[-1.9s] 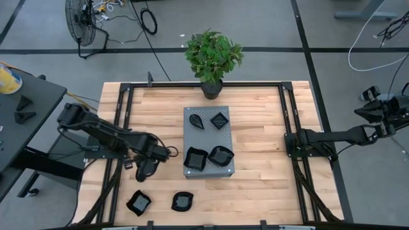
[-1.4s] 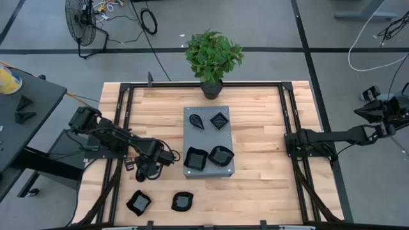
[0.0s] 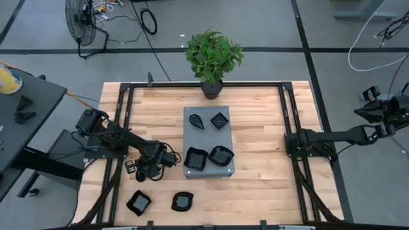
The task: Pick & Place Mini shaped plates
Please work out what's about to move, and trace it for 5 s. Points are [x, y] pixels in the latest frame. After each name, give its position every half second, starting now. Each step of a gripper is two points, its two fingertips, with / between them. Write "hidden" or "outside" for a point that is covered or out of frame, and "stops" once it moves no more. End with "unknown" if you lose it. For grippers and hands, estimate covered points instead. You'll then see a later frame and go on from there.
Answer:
black teardrop mini plate: [141, 172] [140, 172] [139, 172] [142, 164] [145, 155] [168, 129] [180, 112] [188, 110] [193, 111] [195, 111] [196, 116]
robot's left gripper: [144, 168]/[141, 169] [143, 168]/[142, 169] [141, 168]/[141, 168] [138, 164]/[138, 164] [145, 150]/[145, 150] [165, 125]/[165, 126] [176, 110]/[176, 110] [184, 113]/[185, 113] [190, 120]/[190, 120] [195, 116]/[195, 116] [199, 124]/[199, 124]

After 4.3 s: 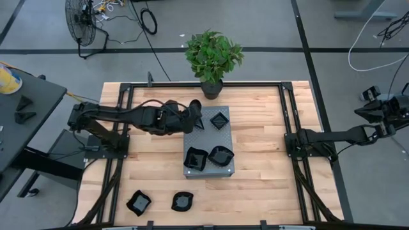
black teardrop mini plate: [194, 109] [196, 114] [195, 117] [196, 115] [196, 116] [196, 118] stops
robot's left gripper: [193, 116]/[193, 116] [198, 122]/[198, 122] [194, 126]/[194, 126] [196, 122]/[197, 122] [197, 125]/[197, 125] [197, 123]/[197, 123] [196, 126]/[196, 126] [195, 127]/[197, 125] [197, 127]/[200, 124] [193, 125]/[197, 123] [180, 144]/[183, 146]

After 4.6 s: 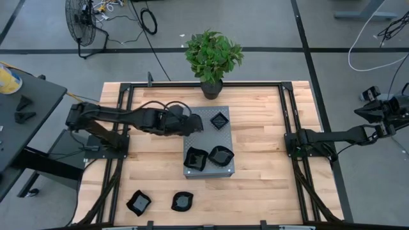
black wavy square mini plate: [139, 203] [139, 203] [139, 203] [139, 203] [139, 203] [139, 203] [139, 203] [139, 203] [139, 203] [140, 207] [142, 212]
robot's left gripper: [192, 127]/[196, 126] [177, 148]/[179, 151] [162, 170]/[162, 174] [156, 178]/[154, 186] [154, 185]/[150, 196] [145, 189]/[140, 199] [147, 191]/[142, 201] [147, 189]/[142, 199] [144, 192]/[140, 200] [142, 196]/[141, 198] [140, 203]/[140, 203]

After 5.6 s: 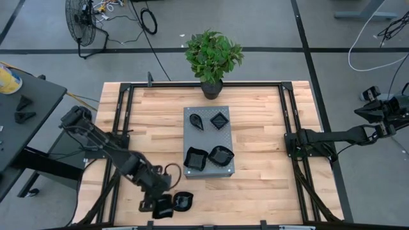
black wavy square mini plate: [162, 206] [185, 182] [190, 164] [191, 158] [192, 158] [193, 157] stops
robot's left gripper: [158, 199]/[158, 199] [179, 175]/[179, 175] [189, 154]/[188, 154] [191, 145]/[191, 146] [191, 148]/[191, 149] [193, 148]/[193, 149] [193, 148]/[192, 150] [194, 146]/[191, 150] [184, 160]/[182, 164] [170, 185]/[168, 190] [168, 194]/[167, 199]

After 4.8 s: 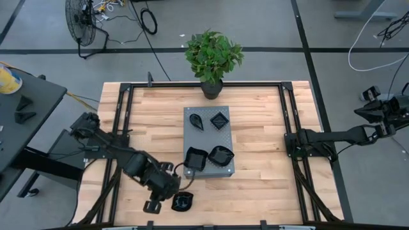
black leaf-shaped mini plate: [182, 201] [182, 201] [182, 201] [182, 201] [182, 201] [182, 201] [182, 201] [182, 201] [182, 201] [182, 198] [188, 187]
robot's left gripper: [167, 192]/[165, 198] [170, 192]/[171, 198] [169, 194]/[172, 205] [171, 192]/[177, 201] [172, 188]/[178, 197] [172, 190]/[179, 198] [174, 192]/[178, 197] [176, 194]/[176, 195] [175, 195]/[175, 196] [173, 192]/[173, 192] [177, 181]/[177, 181]

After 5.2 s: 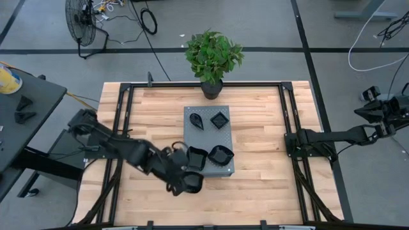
black leaf-shaped mini plate: [192, 182] [208, 166] [213, 142] [217, 146] [218, 151] [219, 155] stops
robot's left gripper: [184, 174]/[184, 174] [204, 158]/[204, 158] [208, 136]/[208, 136] [214, 138]/[214, 138] [218, 147]/[218, 147] [221, 148]/[221, 148] [221, 147]/[221, 147] [222, 146]/[221, 147] [222, 144]/[221, 147] [222, 140]/[221, 143] [213, 143]/[212, 146]

